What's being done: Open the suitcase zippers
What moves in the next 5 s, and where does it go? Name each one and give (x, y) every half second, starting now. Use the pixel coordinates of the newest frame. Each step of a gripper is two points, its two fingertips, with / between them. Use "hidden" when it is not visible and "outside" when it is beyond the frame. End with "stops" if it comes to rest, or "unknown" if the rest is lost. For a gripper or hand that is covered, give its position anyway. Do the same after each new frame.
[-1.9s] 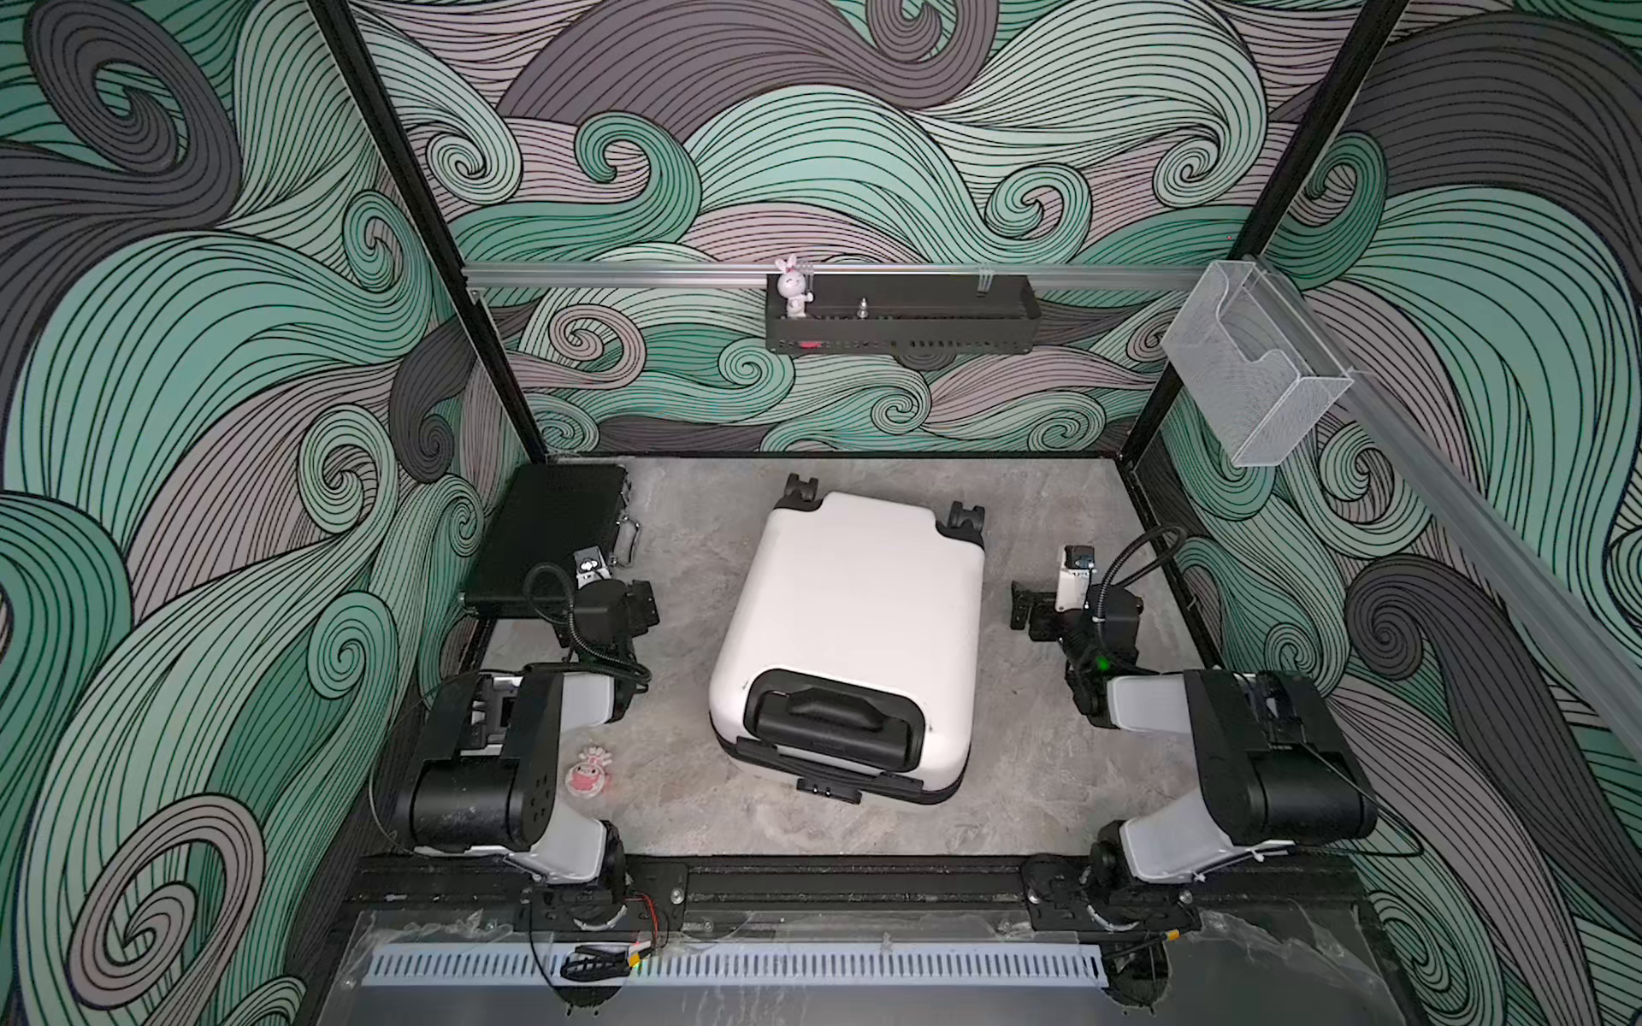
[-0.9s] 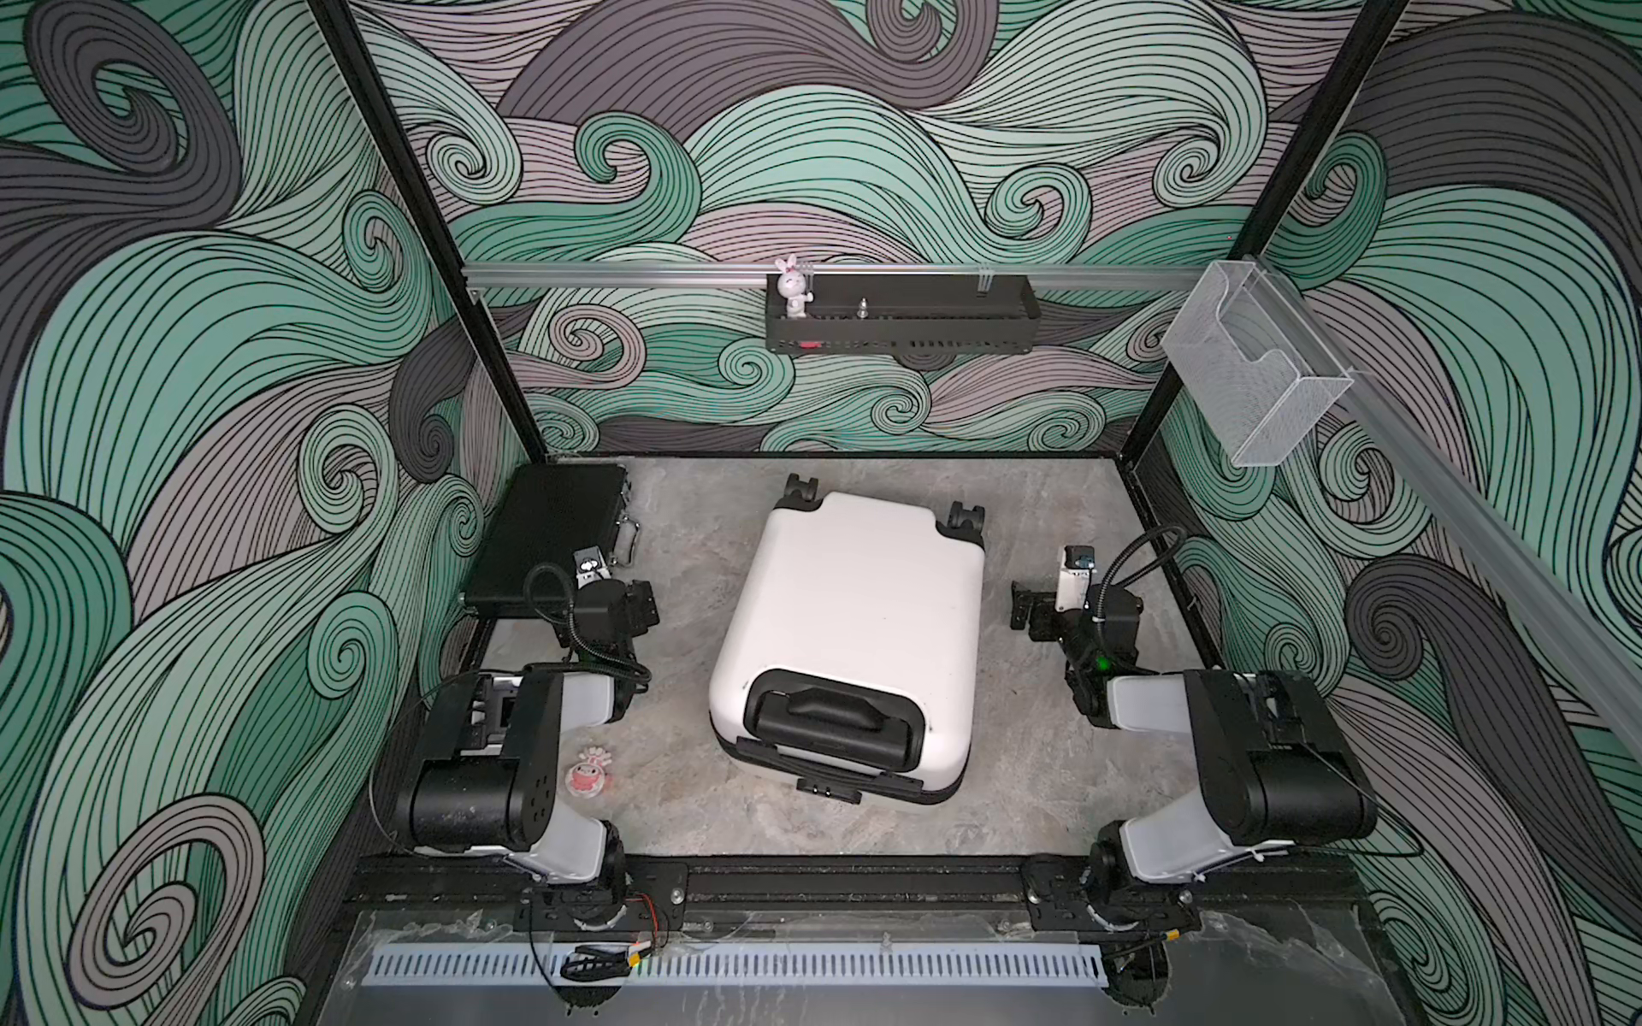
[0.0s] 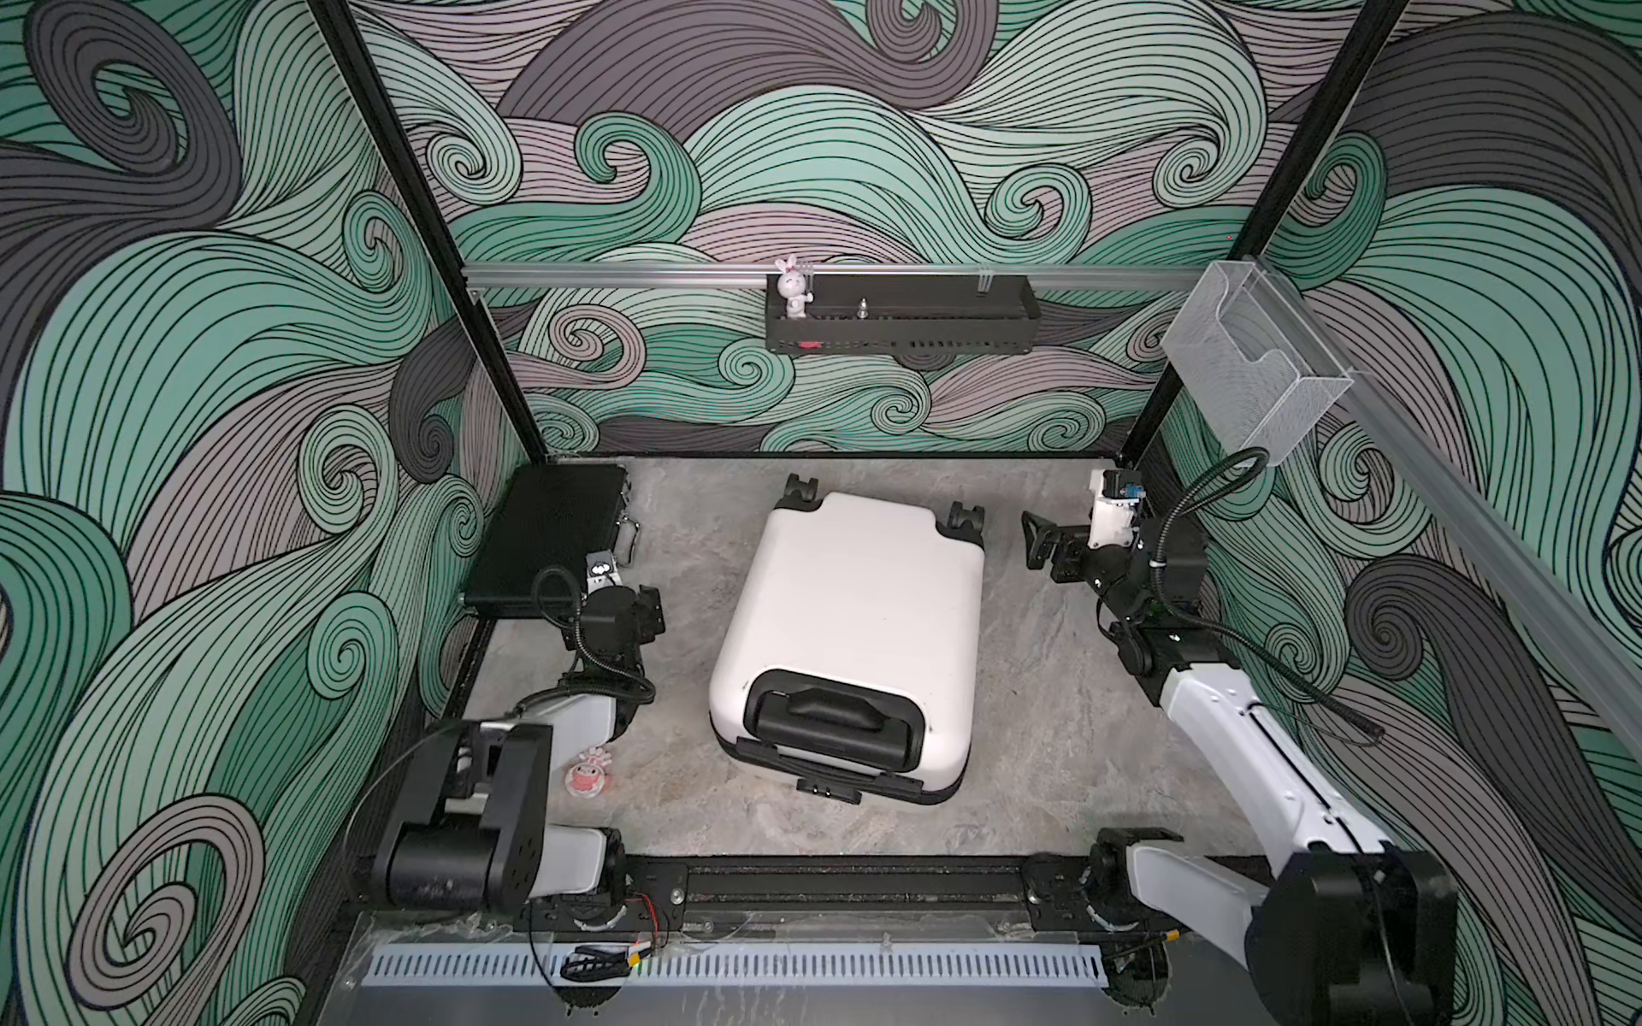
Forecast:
white hard-shell suitcase: (852, 644) (852, 644) (852, 644) (852, 644) (852, 644) (852, 644) (872, 631) (890, 628) (908, 624) stops
robot's left gripper: (577, 602)/(637, 589) (605, 566)/(656, 548) (650, 645)/(690, 622) (654, 666)/(693, 642) (653, 670)/(694, 647) (654, 675)/(694, 652) (667, 646)/(700, 633) (724, 644)/(744, 652) (780, 687)/(791, 705) (790, 720)/(795, 730) (791, 725)/(798, 740)
robot's right gripper: (1023, 515)/(1087, 512) (947, 553)/(1003, 525) (884, 739)/(911, 665) (850, 757)/(860, 703) (827, 756)/(836, 708) (826, 751)/(830, 727) (866, 721)/(866, 702) (928, 709)/(924, 688) (939, 705)/(933, 685) stops

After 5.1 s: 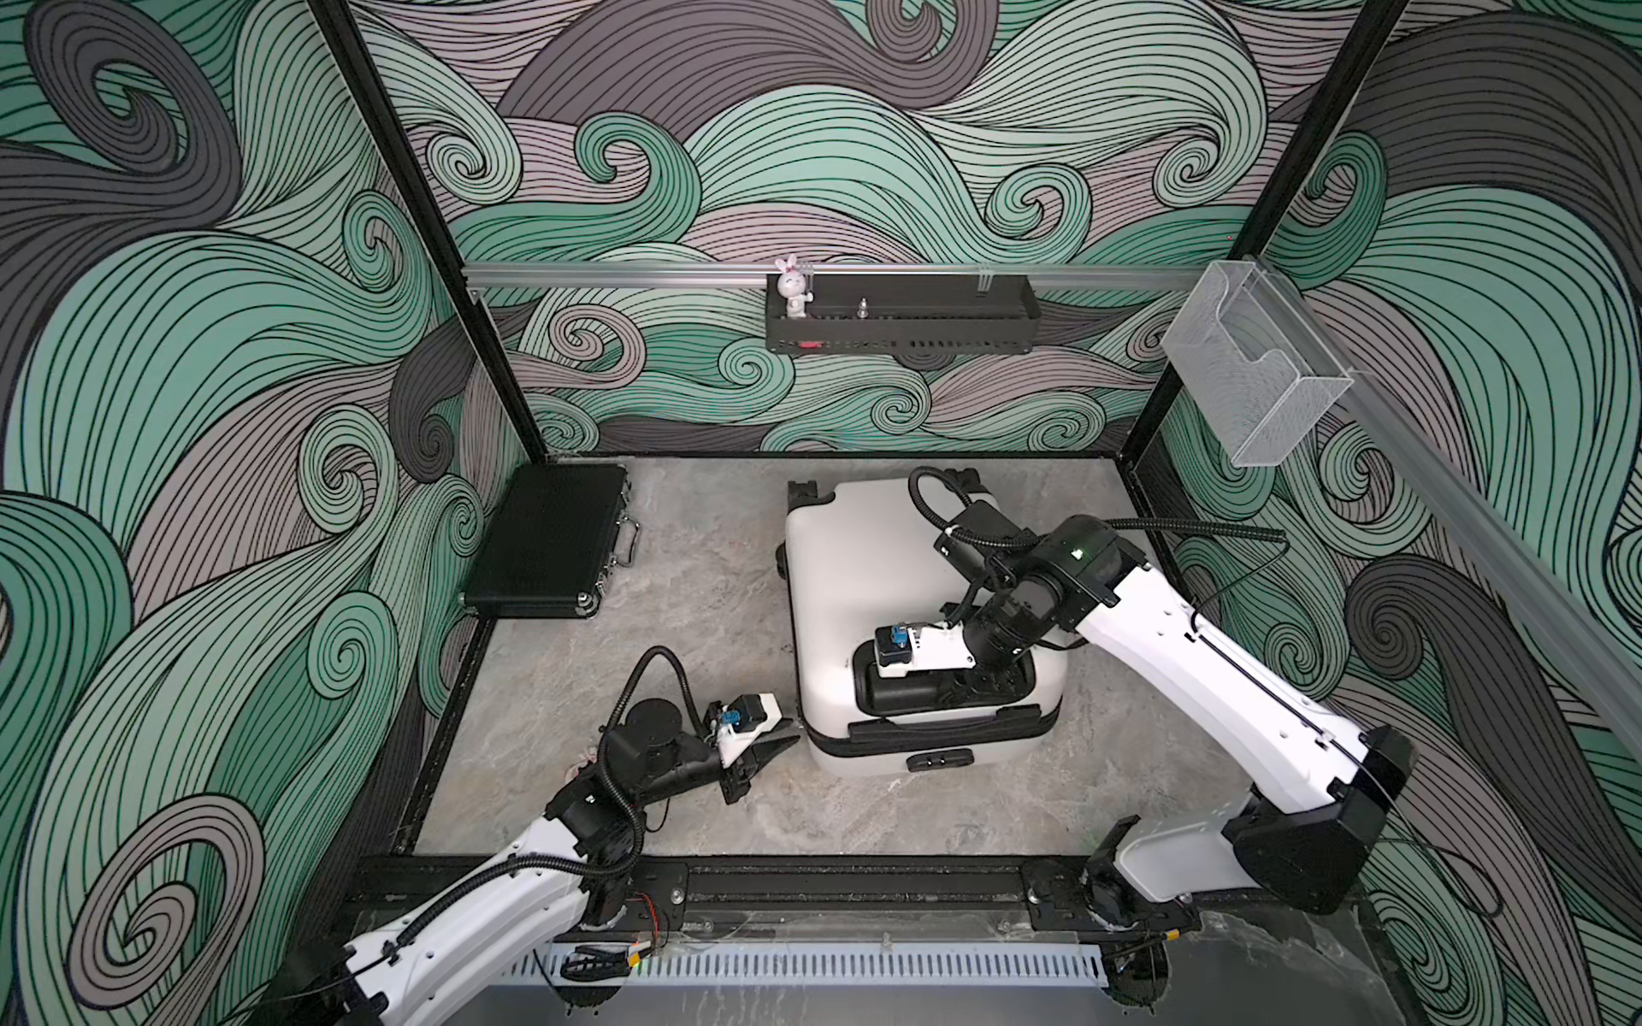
white hard-shell suitcase: (913, 623) (913, 623) (916, 623) (916, 623) (912, 618) (882, 614) (858, 613) (857, 608) (862, 603) (847, 603) (847, 603)
robot's left gripper: (792, 724)/(798, 740) (797, 716)/(803, 732) (806, 728)/(806, 730) (801, 728)/(802, 730) (803, 724)/(804, 726) (800, 708)/(800, 710) (803, 714)/(803, 715) (812, 723)/(813, 724) (812, 711)/(820, 727) (784, 692)/(800, 726) (796, 659)/(817, 708)
robot's right gripper: (941, 703)/(935, 683) (941, 703)/(935, 683) (943, 702)/(936, 682) (933, 696)/(930, 676) (905, 683)/(906, 664) (844, 665)/(851, 648) (798, 652)/(809, 639) (780, 649)/(791, 638) (790, 663)/(799, 649) (832, 695)/(832, 676) (855, 697)/(859, 640)

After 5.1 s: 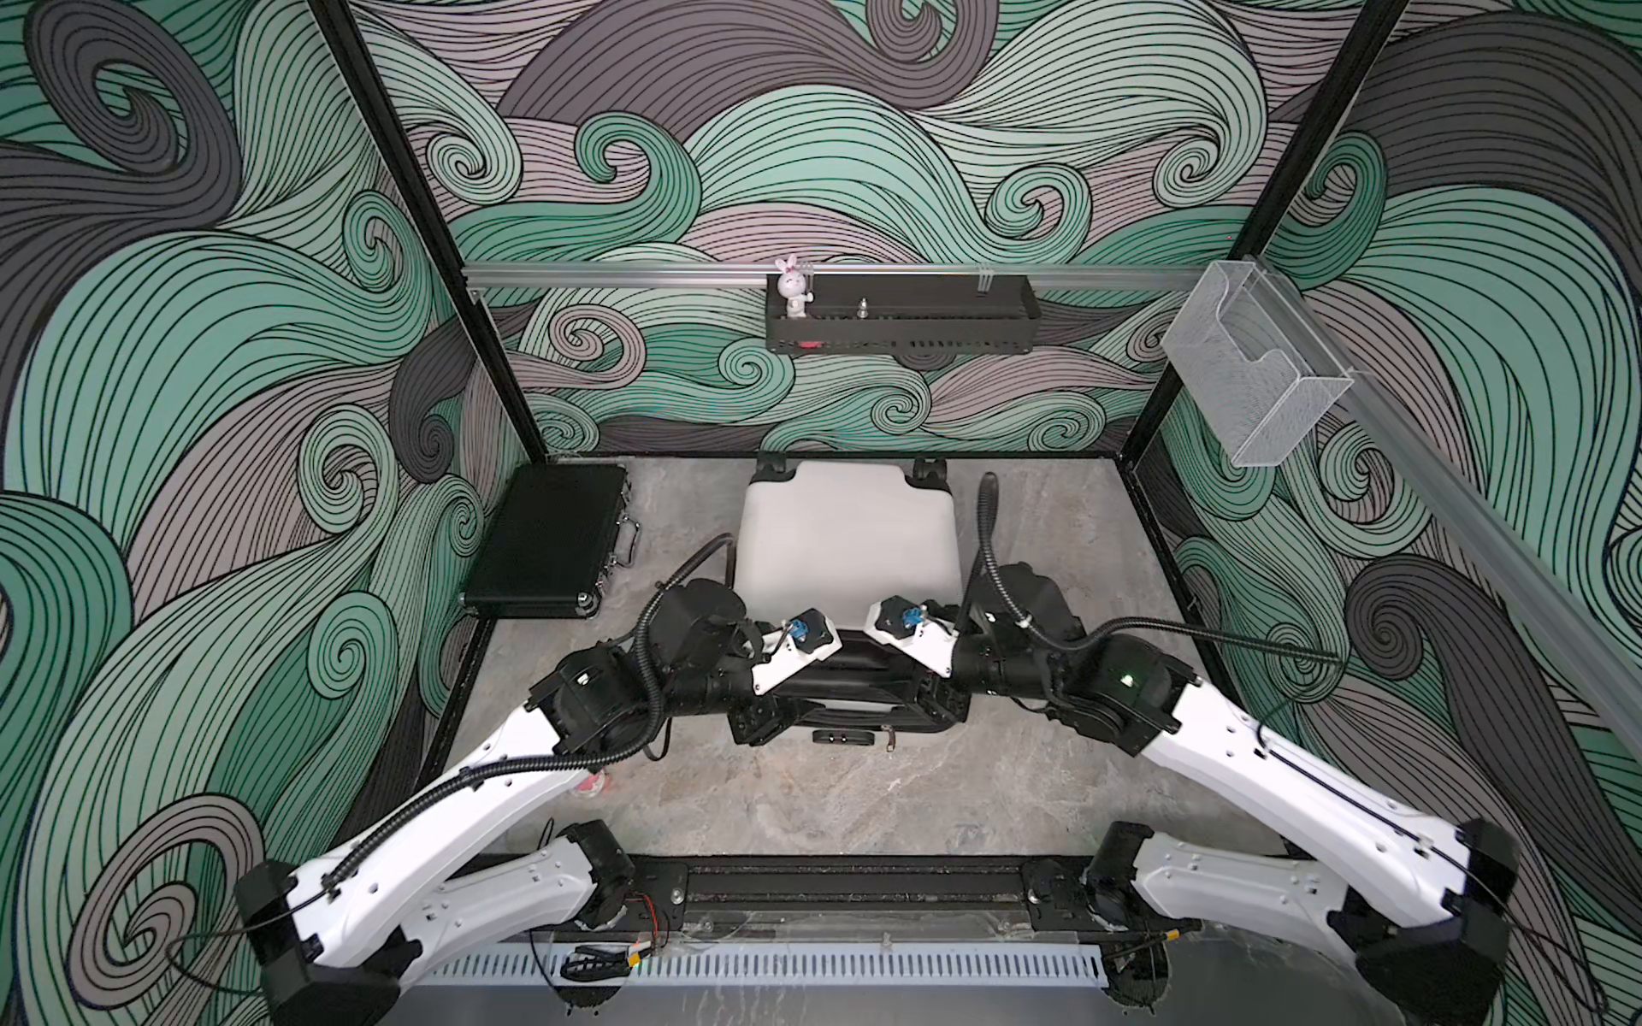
robot's left gripper: (803, 657)/(821, 708) (833, 656)/(841, 702) (854, 678)/(858, 714) (860, 681)/(862, 697) (859, 672)/(862, 689) (858, 661)/(863, 678) (866, 647)/(872, 663) (869, 646)/(876, 662) (871, 645)/(878, 661) (871, 642)/(878, 658) (859, 637)/(866, 652)
robot's right gripper: (872, 686)/(888, 632) (954, 710)/(988, 668) (958, 716)/(993, 677) (963, 727)/(997, 689) (941, 751)/(964, 728) (913, 749)/(929, 736) (914, 734)/(927, 724) (909, 718)/(919, 712) (904, 717)/(911, 713) (909, 713)/(910, 712) (929, 707)/(930, 706)

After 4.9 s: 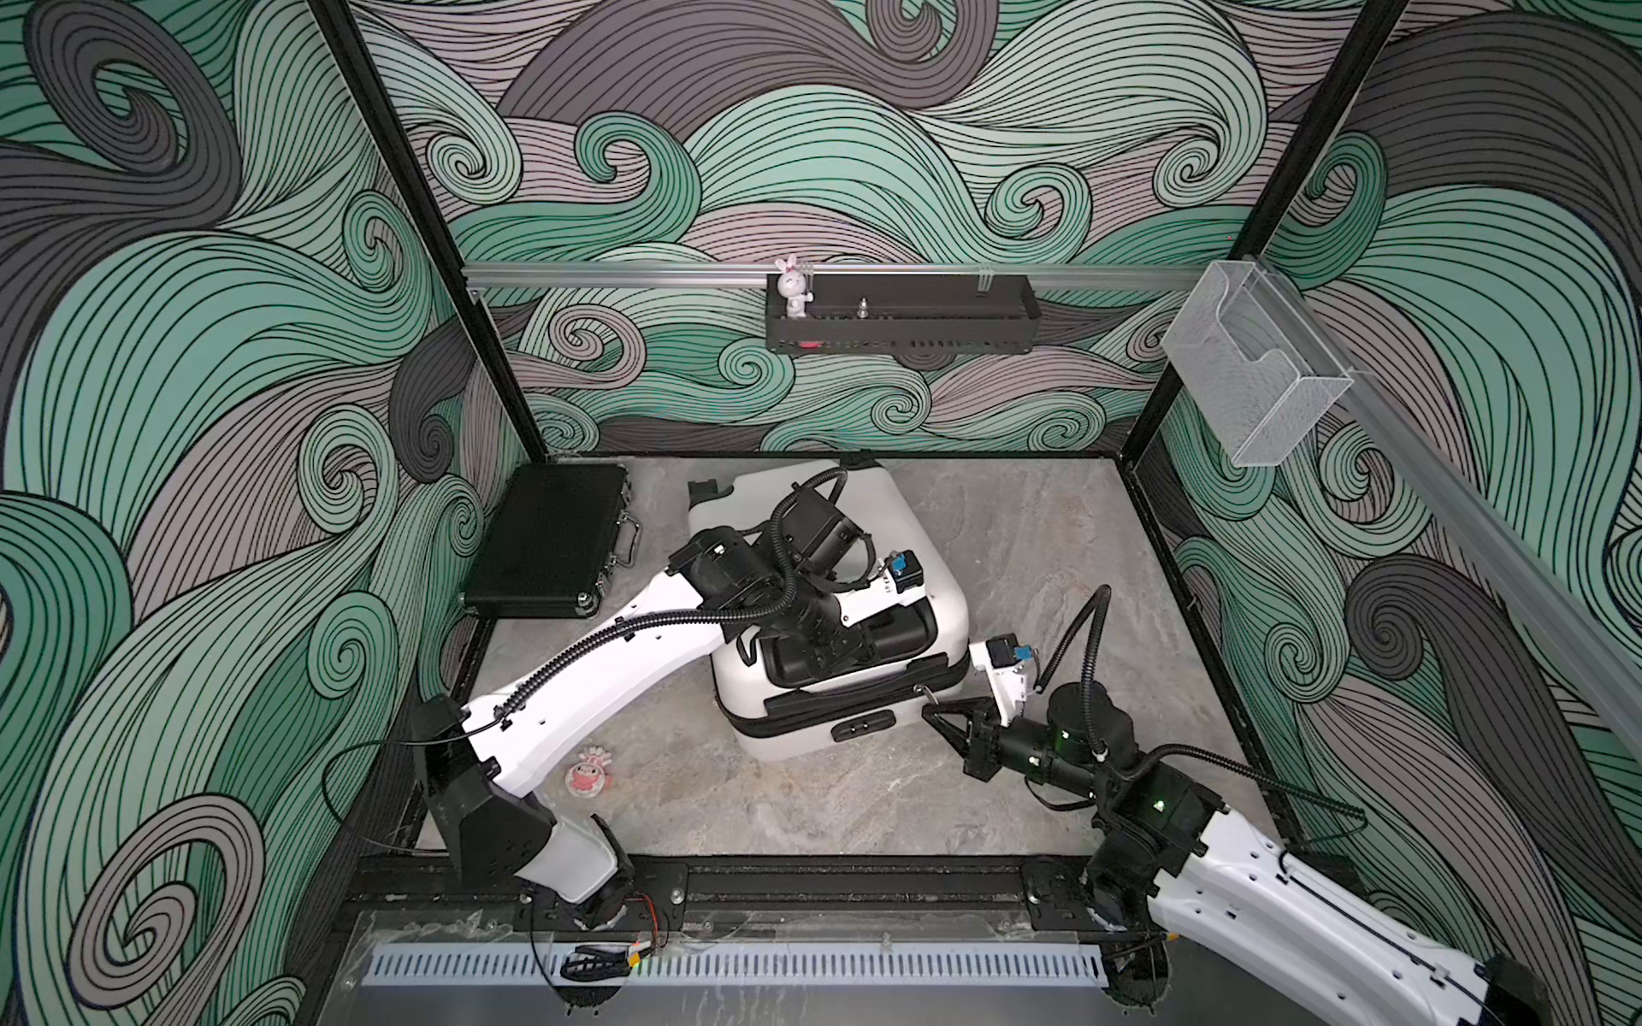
robot's left gripper: (865, 637)/(872, 653) (843, 641)/(850, 657) (840, 677)/(844, 694) (835, 711)/(835, 729) (826, 739)/(825, 757) (812, 678)/(826, 736) (714, 574)/(778, 605) (703, 563)/(759, 561) (734, 522)/(782, 520) (662, 564)/(722, 559) (631, 676)/(693, 654)
robot's right gripper: (924, 710)/(925, 709) (949, 696)/(950, 695) (950, 674)/(951, 673) (941, 639)/(942, 638) (936, 605)/(937, 605) (939, 614)/(940, 613) (936, 624)/(938, 624) (925, 655)/(926, 654) (902, 692)/(903, 691) (887, 705)/(888, 704) (890, 707)/(891, 706)

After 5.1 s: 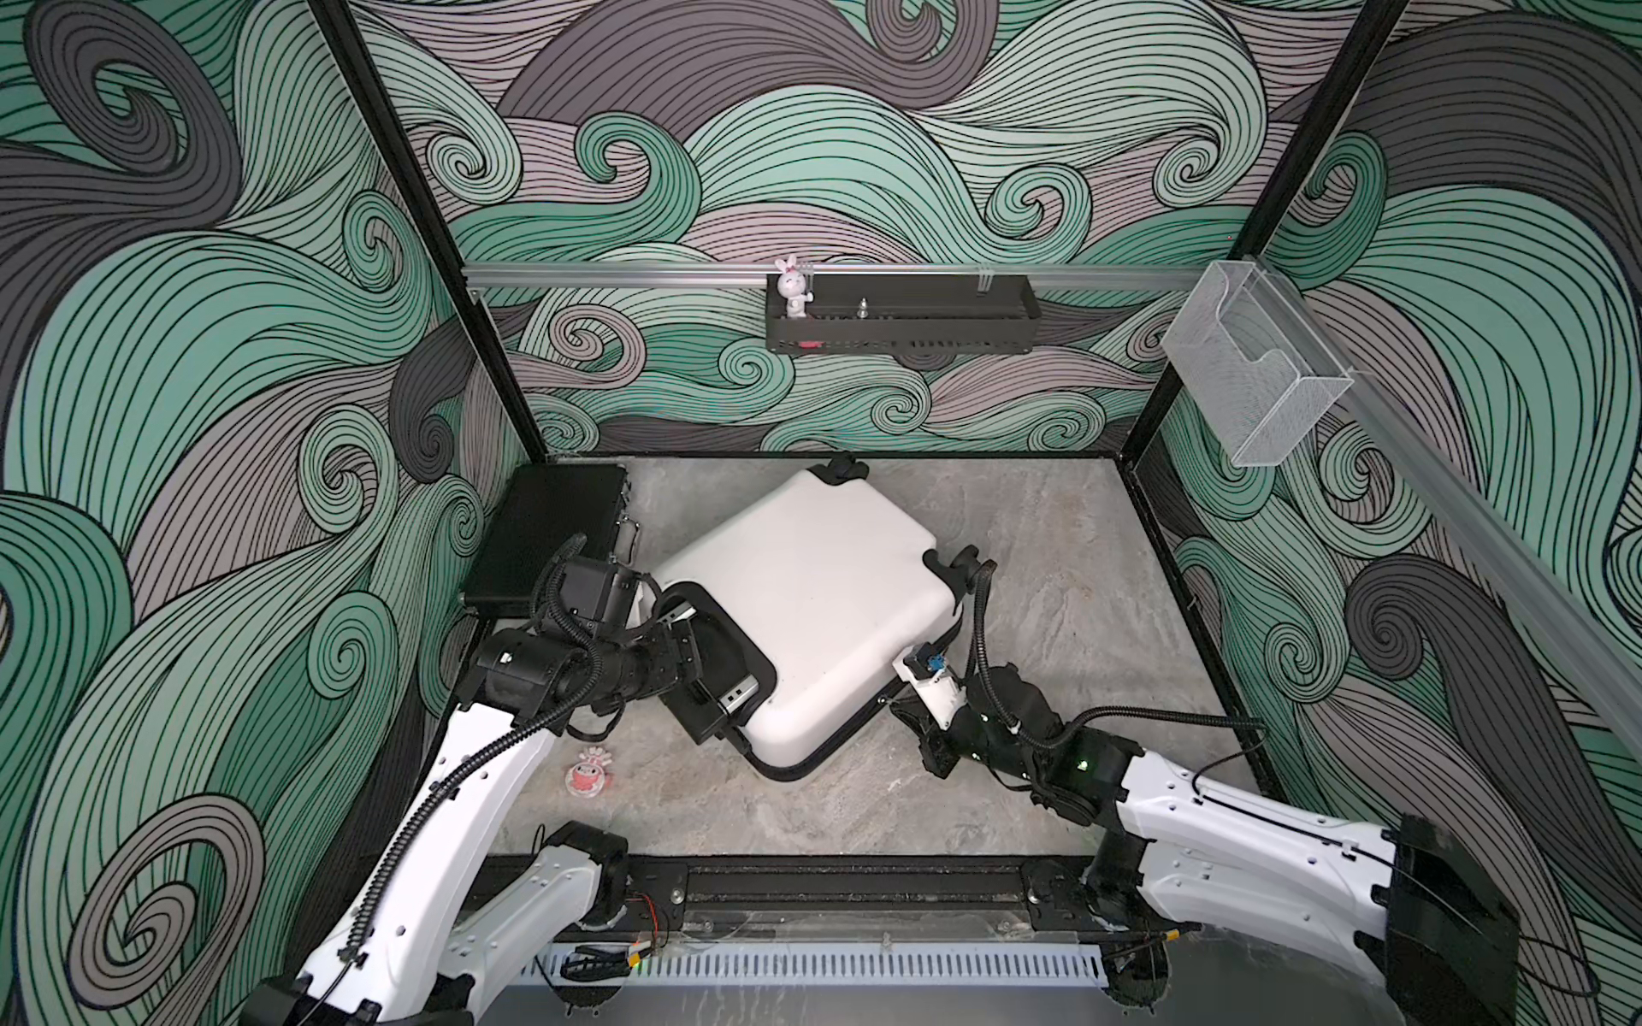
robot's left gripper: (644, 679)/(704, 655) (679, 664)/(730, 637) (675, 660)/(724, 636) (681, 658)/(720, 639) (683, 656)/(709, 642) (681, 655)/(707, 642) (680, 649)/(706, 636) (677, 635)/(703, 625) (661, 579)/(684, 580) (663, 545)/(705, 556) (831, 580)/(855, 620)
robot's right gripper: (891, 708)/(892, 707) (891, 710)/(892, 709) (889, 711)/(890, 709) (890, 712)/(892, 711) (928, 691)/(929, 690) (961, 652)/(962, 651) (977, 613)/(979, 613) (974, 609)/(975, 609) (957, 672)/(958, 672) stops

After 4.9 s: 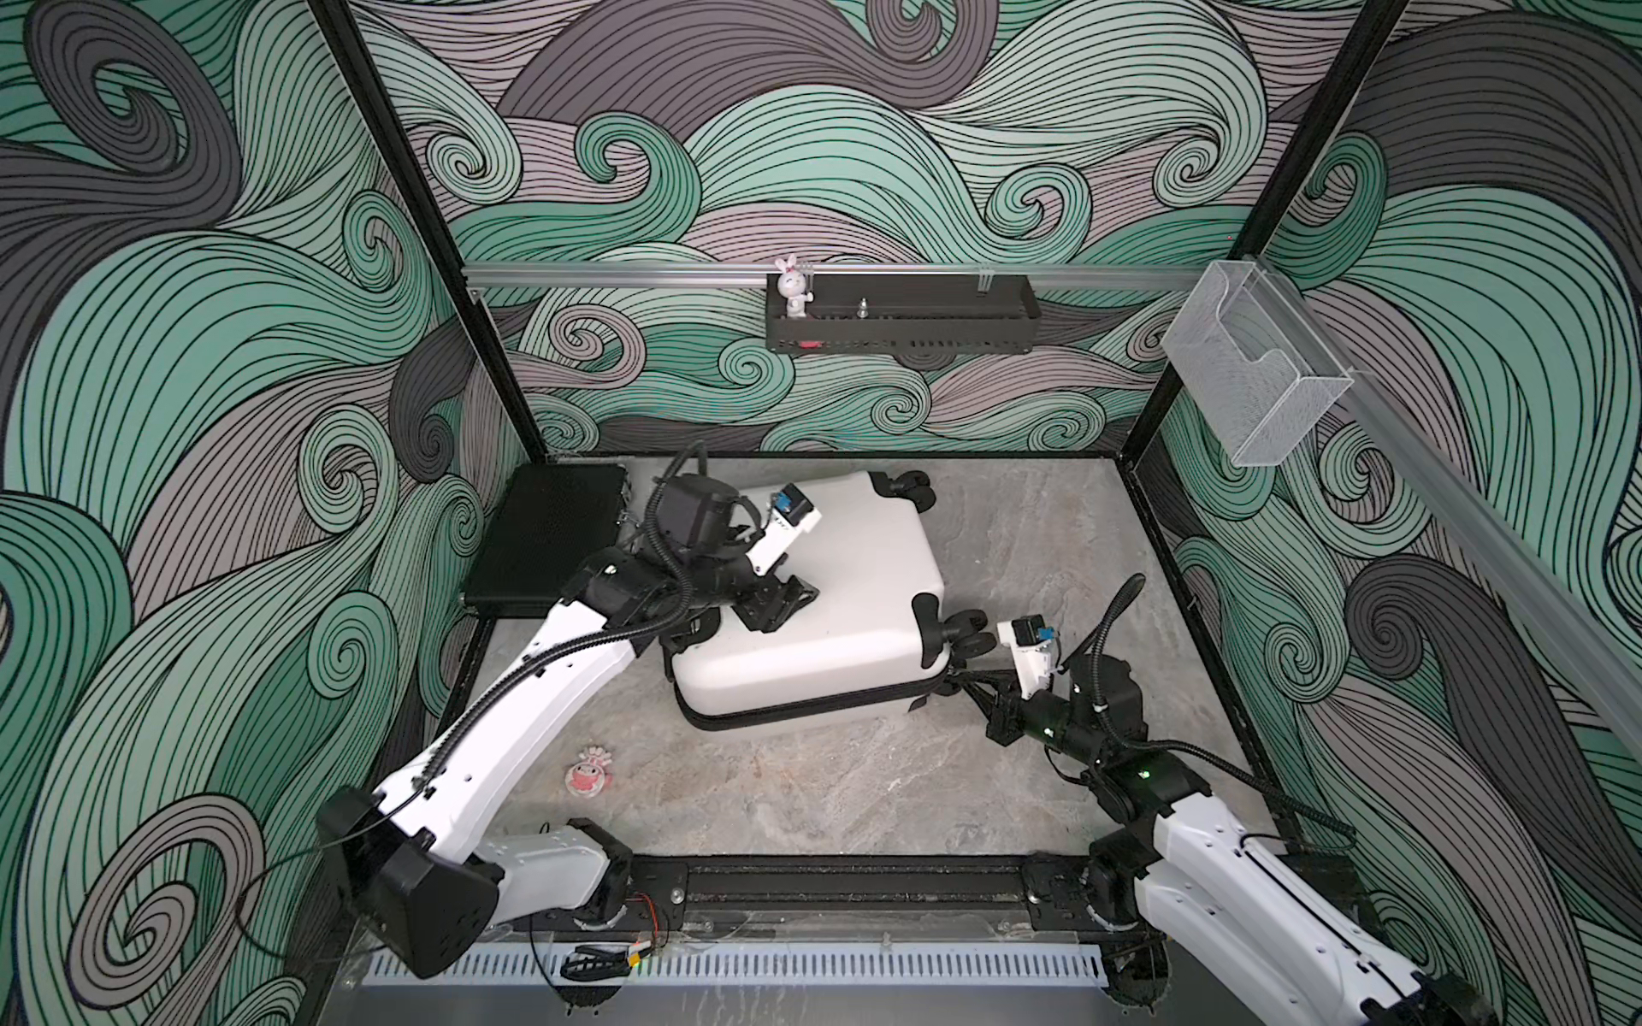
white hard-shell suitcase: (808, 598) (808, 598) (811, 598) (811, 598) (811, 598) (811, 598) (813, 598) (796, 604) (783, 615) (777, 630) (777, 641)
robot's left gripper: (785, 560)/(815, 594) (921, 601)/(934, 647) (960, 604)/(970, 649) (979, 616)/(989, 662) (975, 625)/(981, 656) (966, 623)/(973, 663) (965, 635)/(971, 660) (954, 662)/(957, 688) (934, 676)/(933, 705) (913, 701)/(909, 732) (911, 714)/(904, 745)
robot's right gripper: (959, 677)/(960, 677) (960, 679)/(961, 679) (962, 683)/(963, 682) (963, 685)/(964, 684) (963, 686)/(965, 685) (964, 686)/(965, 685) (964, 687)/(965, 687) (955, 692)/(956, 691) (940, 670)/(941, 669) (932, 624)/(933, 623) (940, 587)/(941, 587)

